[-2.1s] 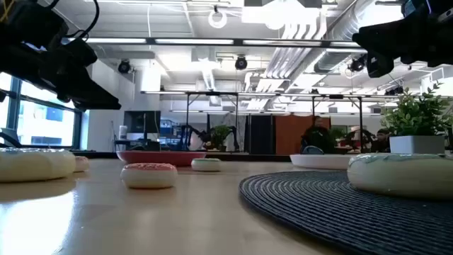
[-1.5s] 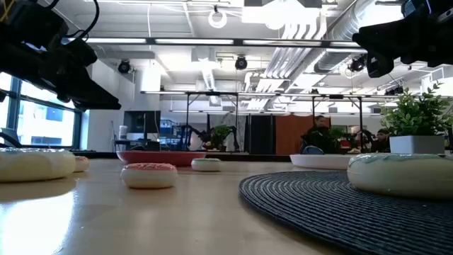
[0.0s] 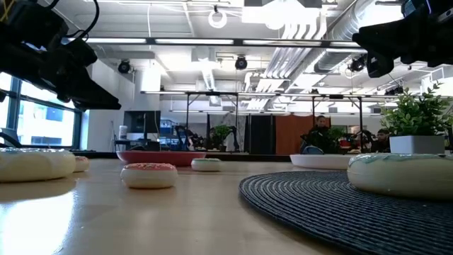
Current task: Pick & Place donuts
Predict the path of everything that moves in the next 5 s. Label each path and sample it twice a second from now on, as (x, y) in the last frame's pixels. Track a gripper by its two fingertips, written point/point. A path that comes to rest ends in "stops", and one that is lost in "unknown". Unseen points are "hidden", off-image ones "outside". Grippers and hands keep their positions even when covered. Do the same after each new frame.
robot's left gripper: (118, 108)/(115, 103) (118, 108)/(115, 103) (118, 108)/(115, 103) (118, 108)/(115, 103) (122, 104)/(119, 104) (129, 87)/(128, 80) (128, 77)/(132, 72) (132, 69)/(134, 61) stops
robot's right gripper: (359, 31)/(354, 35) (359, 31)/(354, 35) (359, 31)/(354, 35) (359, 31)/(354, 35) (359, 31)/(354, 35) (356, 42)/(350, 48) (364, 71)/(354, 84) (394, 151)/(387, 158) (383, 164)/(381, 165) (323, 112)/(324, 112) (338, 147)/(339, 147)

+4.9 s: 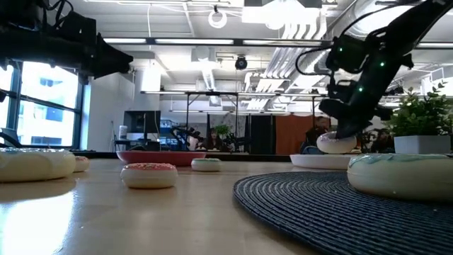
large donut with white icing: (336, 142) (328, 146) (321, 146) (323, 153) stops
large donut with teal icing: (409, 176) (409, 176) (409, 176) (409, 176) (409, 176) (409, 176) (411, 177) (417, 179) (326, 105) (317, 138) (314, 146)
robot's left gripper: (130, 66)/(133, 60) (130, 66)/(133, 60) (130, 66)/(133, 60) (130, 66)/(133, 60) (130, 67)/(133, 60) (130, 67)/(133, 60) (133, 66)/(131, 58) (115, 86)/(105, 76) (121, 90)/(112, 81) (129, 85)/(120, 76) (129, 85)/(120, 76)
robot's right gripper: (338, 144)/(339, 144) (334, 155)/(340, 154) (323, 138)/(330, 137) (320, 134)/(327, 133) (320, 86)/(310, 96) (378, 115)/(348, 133) (387, 154)/(351, 163) (385, 178)/(367, 183) (312, 98)/(311, 99) (314, 131)/(315, 131) (311, 141)/(312, 141)

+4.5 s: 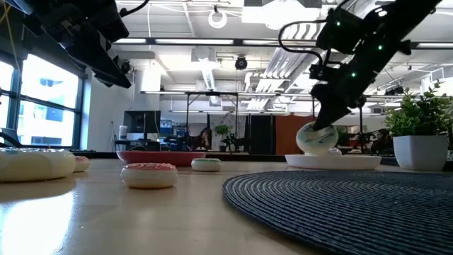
large donut with teal icing: (317, 138) (314, 146) (311, 153) stops
large donut with pale blue icing and sprinkles: (26, 165) (26, 165) (26, 165) (26, 165) (26, 165) (65, 145) (182, 75) (217, 69) (232, 63) (239, 77) (299, 118)
robot's left gripper: (129, 85)/(120, 76) (129, 85)/(120, 76) (129, 85)/(120, 76) (122, 84)/(108, 73) (68, 148)/(39, 144) (79, 145)/(72, 144) (198, 65)/(197, 64) (217, 89)/(216, 86) (228, 71)/(227, 69) (229, 87)/(228, 78) (221, 111)/(221, 103)
robot's right gripper: (314, 131)/(315, 131) (311, 141)/(312, 141) (307, 148)/(313, 147) (281, 107)/(285, 107) (269, 90)/(273, 92) (265, 59)/(256, 60) (272, 54)/(252, 39) (249, 70)/(236, 50) (246, 69)/(235, 53) (248, 72)/(247, 71) (300, 114)/(300, 114)

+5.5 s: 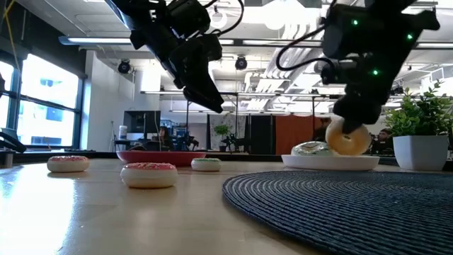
large donut with pale blue icing and sprinkles: (348, 137) (346, 141) (345, 148) (345, 152) stops
small donut with green icing: (206, 164) (206, 164) (206, 164) (206, 164) (206, 164) (206, 164) (204, 158) (200, 146) (181, 111) (168, 136) (167, 145)
robot's left gripper: (221, 111)/(221, 103) (221, 111)/(220, 104) (221, 111)/(220, 104) (221, 111)/(219, 104) (181, 62)/(176, 56) (144, 38)/(141, 31) (128, 81)/(127, 77) stops
robot's right gripper: (347, 133)/(347, 133) (346, 142)/(347, 139) (342, 146)/(345, 137) (312, 119)/(314, 112) (269, 83)/(268, 86) (229, 126)/(228, 127) (201, 171)/(201, 165) (200, 166)/(200, 163) (175, 105)/(176, 104) (163, 145)/(164, 144) (161, 152)/(164, 149)

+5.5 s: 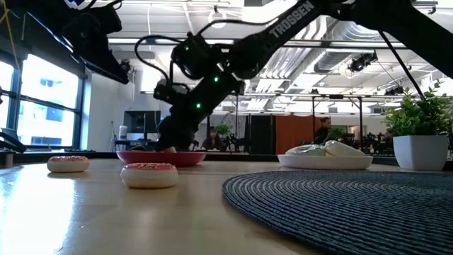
small donut with pink icing: (69, 164) (69, 164) (69, 164) (68, 164) (67, 164) (102, 152) (136, 140) hidden hidden hidden hidden
robot's left gripper: (128, 82)/(126, 77) (126, 79)/(123, 72) (99, 96)/(90, 85) (70, 152)/(60, 146) (74, 164)/(68, 162) (135, 122)/(135, 122) (135, 137)/(136, 138) (135, 157)/(136, 158) (139, 147)/(143, 149) (152, 137)/(156, 137) (155, 135)/(159, 135)
robot's right gripper: (155, 149)/(160, 142) (159, 113)/(164, 109) (208, 94)/(206, 95) (210, 96)/(208, 99) (209, 96)/(207, 98) (209, 96)/(207, 98) (208, 95)/(206, 97) (197, 92)/(189, 97) (167, 134)/(164, 139) (155, 150)/(156, 153) (140, 175)/(142, 177)

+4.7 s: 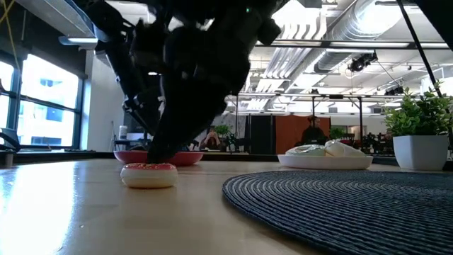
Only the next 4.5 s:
small donut with pink icing: (149, 176) (152, 165) (185, 119) (185, 145) hidden hidden hidden hidden hidden hidden
robot's left gripper: (154, 135)/(159, 135) (155, 133)/(159, 133) (159, 109)/(165, 110) (159, 108)/(164, 110) (159, 109)/(165, 110) (163, 111)/(166, 109) (108, 89)/(86, 68) (15, 68)/outside outside outside
robot's right gripper: (151, 163)/(153, 165) (149, 161)/(150, 162) (183, 115)/(183, 115) (182, 142)/(182, 142) (184, 154)/(186, 155) (185, 132)/(188, 133) (196, 104)/(198, 105) stops

